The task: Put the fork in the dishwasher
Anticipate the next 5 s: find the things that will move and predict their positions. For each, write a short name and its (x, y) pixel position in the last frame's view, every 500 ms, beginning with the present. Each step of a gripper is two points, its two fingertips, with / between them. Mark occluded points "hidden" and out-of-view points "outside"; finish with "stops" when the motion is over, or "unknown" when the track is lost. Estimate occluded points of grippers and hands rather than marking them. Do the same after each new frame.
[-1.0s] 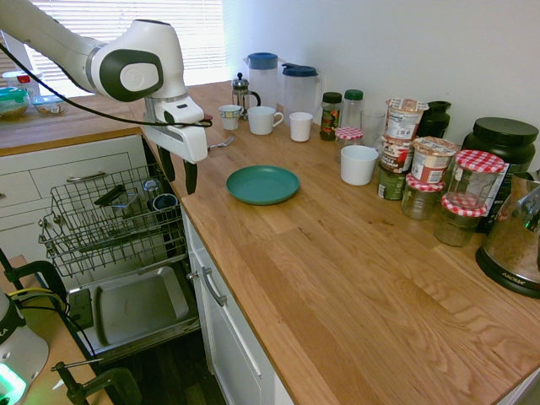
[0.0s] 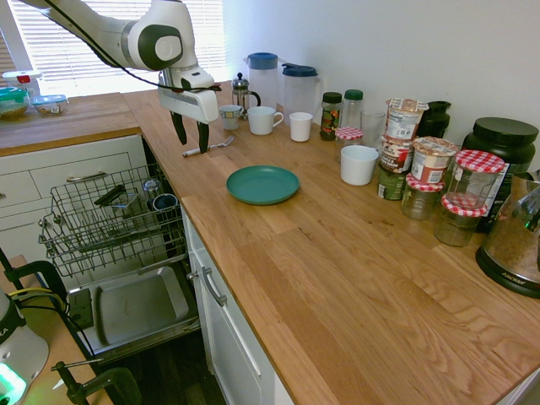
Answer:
metal fork: (208, 148) (208, 148) (208, 148) (208, 148) (208, 148) (208, 148) (209, 148) (211, 147) (192, 130) (150, 129) (129, 140)
gripper: (204, 152)/(186, 144) (209, 141)/(193, 134) (212, 144)/(200, 136) (216, 149)/(206, 142) (213, 149)/(203, 142) (213, 147)/(205, 142) (211, 146)/(207, 143) (213, 145)/(212, 145) (200, 126)/(199, 125) (150, 127)/(150, 126) (133, 137)/(132, 137)

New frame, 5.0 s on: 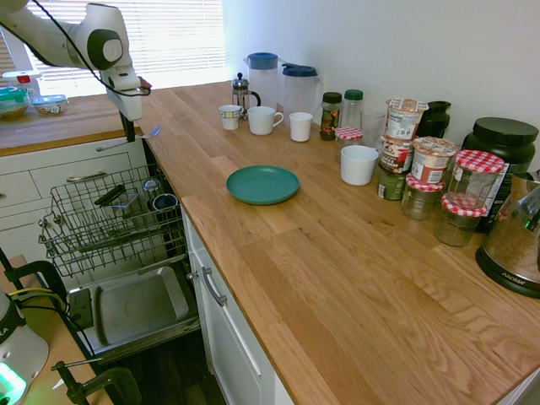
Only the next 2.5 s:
metal fork: (129, 140) (97, 174) (102, 205) (109, 222) (115, 230) (120, 242)
gripper: (133, 137)/(132, 137) (98, 173)/(98, 172) (103, 203)/(103, 202) (111, 220)/(111, 220) (117, 221)/(116, 221) (120, 222)/(119, 217)

